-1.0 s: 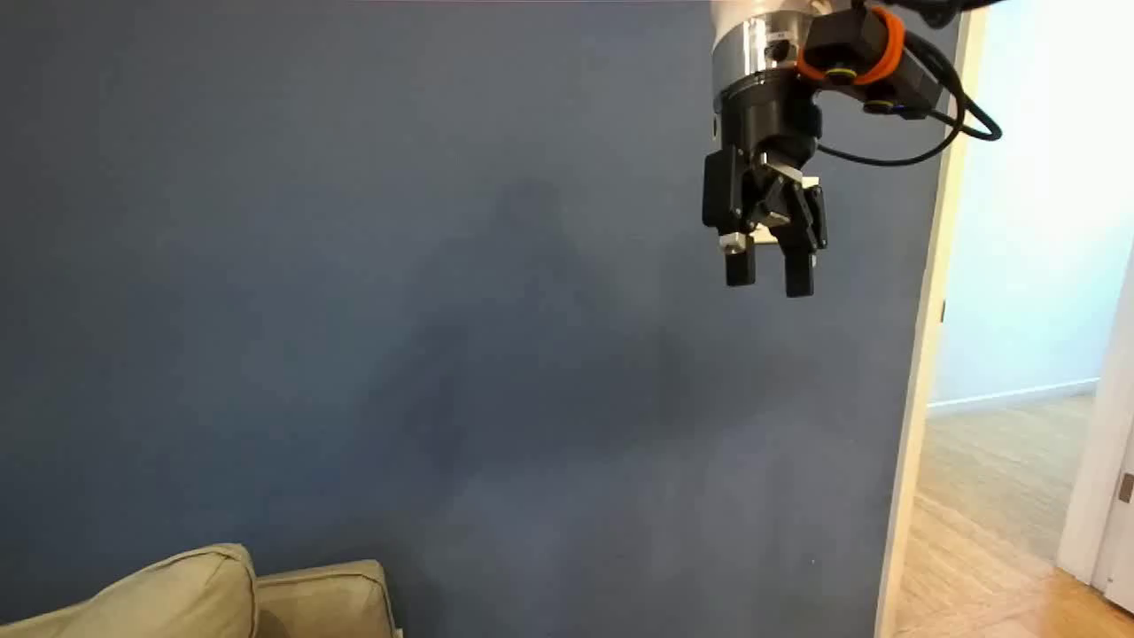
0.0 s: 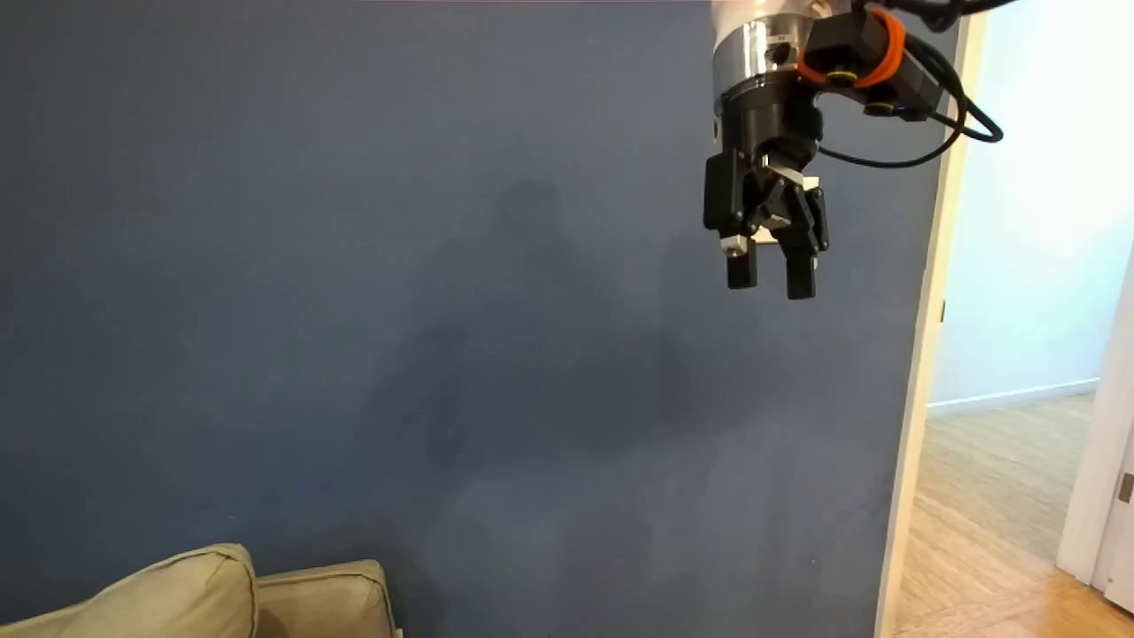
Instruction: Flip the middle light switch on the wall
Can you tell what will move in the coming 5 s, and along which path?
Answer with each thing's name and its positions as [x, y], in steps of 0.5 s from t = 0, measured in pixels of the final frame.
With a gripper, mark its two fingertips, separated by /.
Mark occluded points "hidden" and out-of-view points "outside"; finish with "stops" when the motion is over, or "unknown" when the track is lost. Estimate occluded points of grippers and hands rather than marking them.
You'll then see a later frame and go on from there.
gripper: [799, 298]/[743, 288] [799, 298]/[743, 288] [798, 297]/[742, 288] [784, 271]/[727, 259] [780, 205]/[725, 181] [795, 187]/[745, 169] [818, 183]/[779, 179] [812, 198]/[799, 198] [796, 204]/[795, 204] [785, 210]/[784, 210] [784, 204]/[783, 204]

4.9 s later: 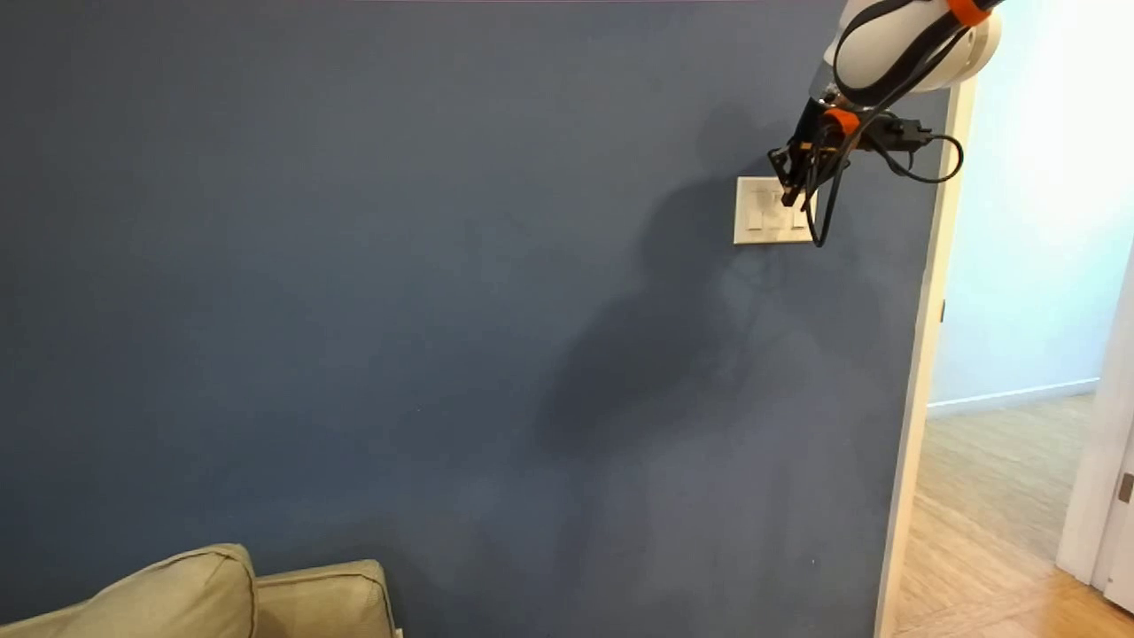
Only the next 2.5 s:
gripper: [784, 204]/[784, 204] [778, 205]/[778, 205] [779, 209]/[779, 209] [820, 221]/[810, 222] [880, 197]/[838, 202] [908, 184]/[850, 189]

